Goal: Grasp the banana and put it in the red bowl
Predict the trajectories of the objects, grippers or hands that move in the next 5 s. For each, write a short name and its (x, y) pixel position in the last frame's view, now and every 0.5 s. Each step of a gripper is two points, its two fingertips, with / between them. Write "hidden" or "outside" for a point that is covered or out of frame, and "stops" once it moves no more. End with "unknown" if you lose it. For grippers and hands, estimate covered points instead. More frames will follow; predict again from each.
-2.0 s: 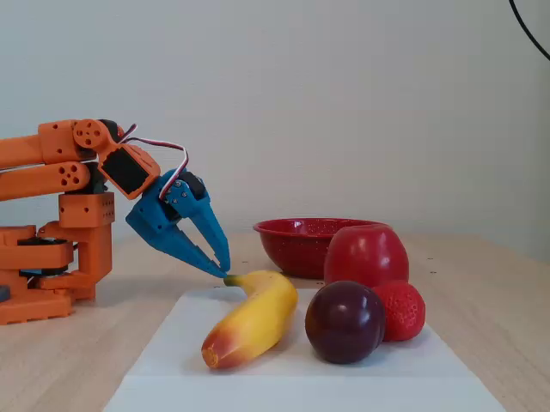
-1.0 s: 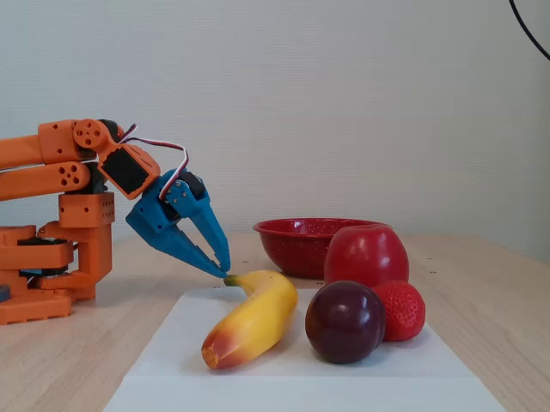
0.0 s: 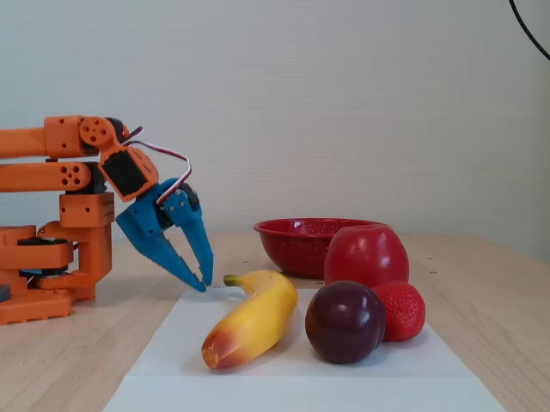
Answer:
yellow banana: (256, 318) (256, 318) (256, 318) (256, 318) (256, 318) (256, 318) (256, 318) (256, 318) (261, 312) (262, 282) (280, 197)
blue gripper: (205, 291)/(209, 285) (206, 236)/(211, 229) (220, 234)/(236, 231) (235, 233)/(260, 232) (237, 246)/(294, 240) (223, 282)/(340, 257) (239, 306)/(366, 281) (237, 313)/(362, 290) (245, 309)/(306, 322) (248, 278)/(308, 297) (269, 192)/(329, 214)

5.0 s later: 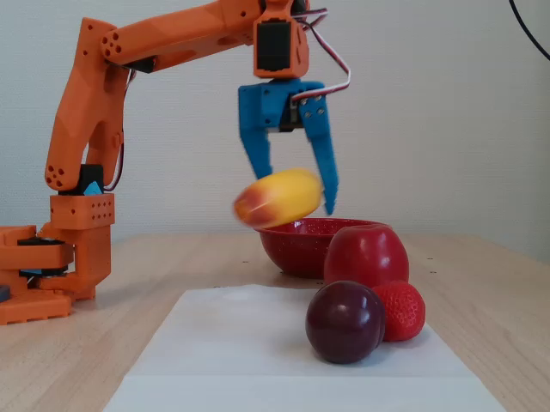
yellow banana: (280, 197) (307, 148) (289, 149) (288, 181) (304, 214) (322, 220) (335, 221) stops
blue gripper: (269, 192)/(329, 214) (297, 165)/(346, 157) (288, 166)/(326, 152) (287, 197)/(322, 177) (296, 220)/(327, 200) (296, 198)/(315, 186) (290, 174)/(295, 168) (279, 175)/(283, 168) (279, 191)/(280, 184) (278, 211)/(278, 203) (257, 240)/(258, 231)

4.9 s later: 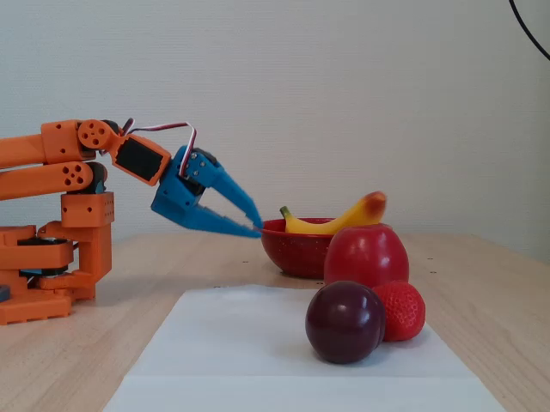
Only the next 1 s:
blue gripper: (260, 236)/(261, 227) (244, 254)/(246, 246) (228, 272)/(232, 265)

